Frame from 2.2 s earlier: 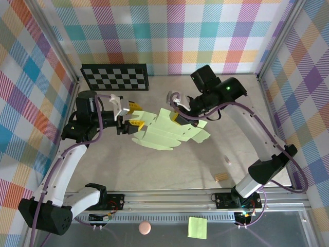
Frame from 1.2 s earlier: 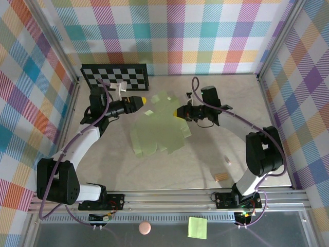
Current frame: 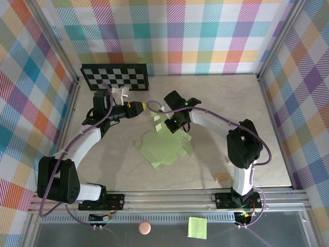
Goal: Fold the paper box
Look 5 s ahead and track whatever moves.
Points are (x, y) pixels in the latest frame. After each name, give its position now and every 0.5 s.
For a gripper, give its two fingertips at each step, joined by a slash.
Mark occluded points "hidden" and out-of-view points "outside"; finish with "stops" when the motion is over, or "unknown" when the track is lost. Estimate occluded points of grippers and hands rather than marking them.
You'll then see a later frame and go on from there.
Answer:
robot's left gripper: (140, 105)/(145, 105) (139, 116)/(146, 118) (140, 124)/(147, 126) (148, 127)/(151, 129) (138, 124)/(148, 126) (146, 126)/(150, 128) (151, 130)/(152, 130) (154, 132)/(155, 133) stops
robot's right gripper: (172, 127)/(172, 126) (171, 128)/(171, 127) (171, 128)/(171, 127) (171, 128)/(171, 127) (171, 128)/(171, 127) (172, 127)/(172, 126) (173, 125)/(173, 125) (173, 126)/(173, 125) (173, 127)/(175, 123) (161, 113)/(163, 110) (156, 118)/(158, 114)

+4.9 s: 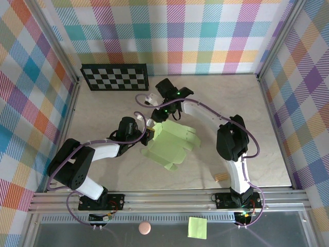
robot's left gripper: (154, 131)/(155, 132) (155, 131)/(155, 131) (155, 131)/(155, 131) (155, 131)/(155, 131) (155, 131)/(155, 131) (155, 131)/(155, 131) (156, 132)/(158, 134) (160, 133)/(165, 137) (163, 135)/(168, 140) (157, 129)/(163, 135) (150, 115)/(155, 123)
robot's right gripper: (155, 118)/(158, 114) (158, 117)/(159, 115) (161, 116)/(162, 114) (162, 114)/(163, 112) (171, 119)/(172, 117) (171, 127)/(174, 124) (170, 128)/(172, 126) stops

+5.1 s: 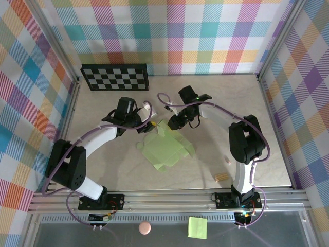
robot's left gripper: (150, 115)/(155, 124) (156, 124)/(159, 132) (160, 125)/(161, 129) (164, 126)/(165, 127) (165, 127)/(166, 128) (162, 127)/(166, 131) (150, 124)/(159, 129) (137, 120)/(147, 122) stops
robot's right gripper: (170, 128)/(172, 126) (169, 128)/(171, 126) (170, 128)/(171, 126) (172, 129)/(174, 127) (175, 129)/(177, 128) (174, 129)/(177, 127) (169, 127)/(177, 123) (160, 120)/(171, 114) (163, 132)/(173, 127) (165, 132)/(172, 128) (166, 131)/(171, 127)

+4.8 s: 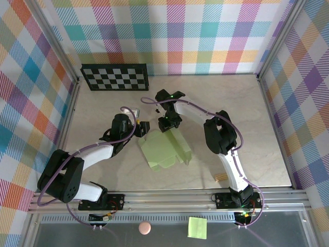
light green paper box: (165, 147) (166, 144) (167, 140) (168, 139) (169, 138) (170, 138) stops
robot's left gripper: (139, 121)/(148, 123) (137, 120)/(146, 121) (123, 118)/(130, 114) (128, 117)/(133, 114) (131, 113)/(137, 110) (146, 124)/(151, 122) (151, 125)/(154, 124) stops
robot's right gripper: (165, 131)/(171, 128) (165, 133)/(169, 127) (161, 131)/(161, 124) (156, 132)/(155, 125) (155, 129)/(157, 117) (174, 112)/(184, 106) (175, 113)/(185, 109) (175, 119)/(185, 118) (177, 123)/(186, 124) (177, 121)/(179, 121) (182, 122)/(188, 124)

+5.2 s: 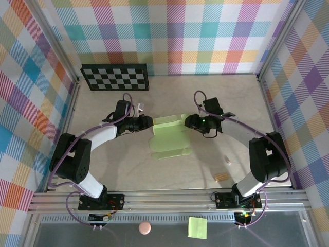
robot's right gripper: (187, 125)/(194, 127) (185, 126)/(193, 129) (184, 125)/(192, 129) (183, 124)/(190, 128) (182, 124)/(189, 128) (182, 122)/(186, 125) (179, 122)/(183, 124) (176, 125)/(180, 128) (174, 125)/(180, 129) (175, 127)/(181, 130) (184, 126)/(191, 128)

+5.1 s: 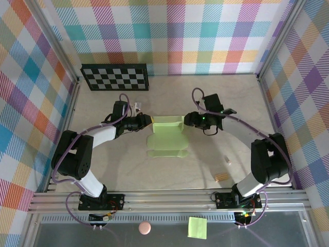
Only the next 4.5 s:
light green paper box: (168, 136) (168, 136) (168, 136) (172, 136) (177, 135) (177, 135) (175, 135) (176, 134) stops
robot's left gripper: (152, 122)/(153, 121) (152, 122)/(153, 121) (153, 121)/(154, 121) (154, 122)/(156, 121) (155, 136)/(160, 134) (159, 135)/(167, 133) (160, 125)/(166, 123) stops
robot's right gripper: (186, 123)/(193, 124) (191, 120)/(198, 120) (193, 125)/(193, 125) (191, 129)/(191, 129) (181, 117)/(181, 117) (175, 118)/(175, 118) (174, 118)/(174, 118) (171, 120)/(171, 120) stops

